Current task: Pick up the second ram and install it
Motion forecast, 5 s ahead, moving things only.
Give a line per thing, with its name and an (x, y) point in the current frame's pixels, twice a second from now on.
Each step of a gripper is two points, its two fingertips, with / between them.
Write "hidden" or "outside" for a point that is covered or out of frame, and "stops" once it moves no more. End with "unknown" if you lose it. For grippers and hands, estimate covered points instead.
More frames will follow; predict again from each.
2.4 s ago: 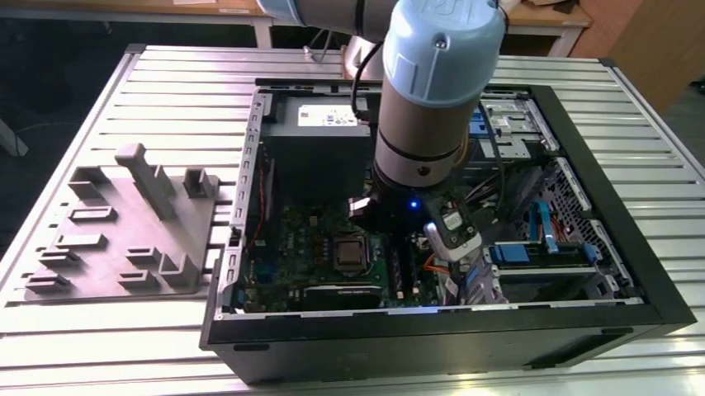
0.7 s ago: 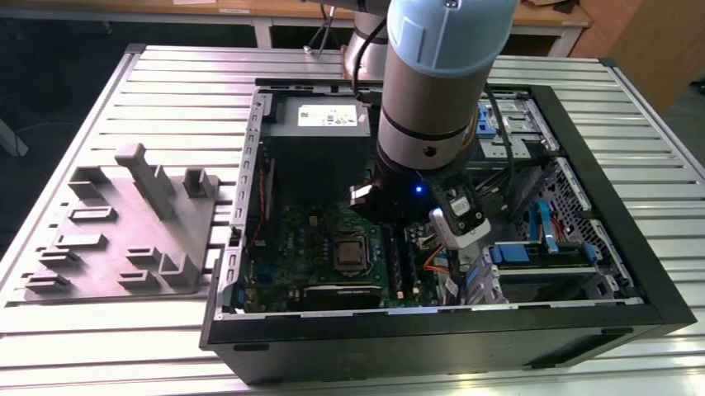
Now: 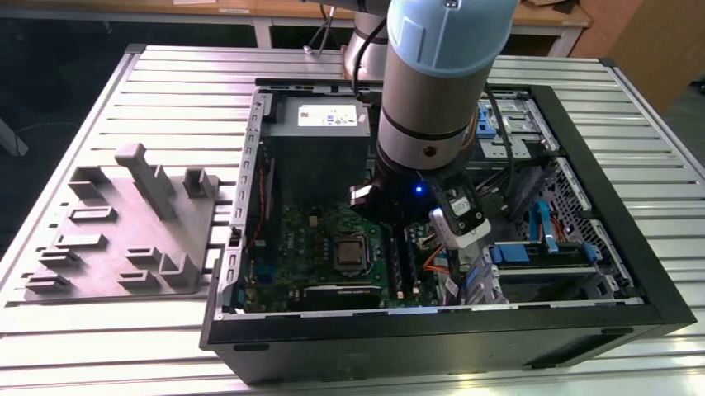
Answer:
gripper: (404, 240)/(404, 240) (404, 240)/(404, 240) (404, 240)/(404, 240) (404, 238)/(404, 238) (404, 233)/(403, 233) (404, 231)/(404, 231) (404, 226)/(404, 226) (403, 222)/(403, 222) (402, 218)/(402, 218) stops

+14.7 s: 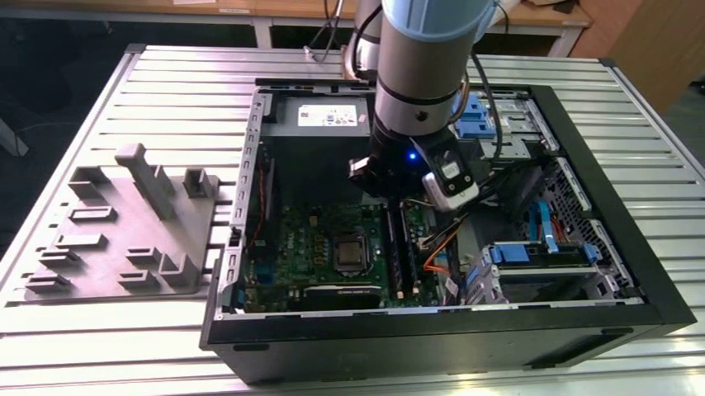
gripper: (401, 213)/(401, 213) (402, 220)/(402, 220) (403, 228)/(403, 228) (404, 235)/(404, 235) (405, 241)/(405, 241) (406, 247)/(406, 247) (407, 252)/(406, 252) (407, 257)/(407, 257) (408, 262)/(408, 262) (409, 268)/(408, 268) (409, 270)/(409, 270)

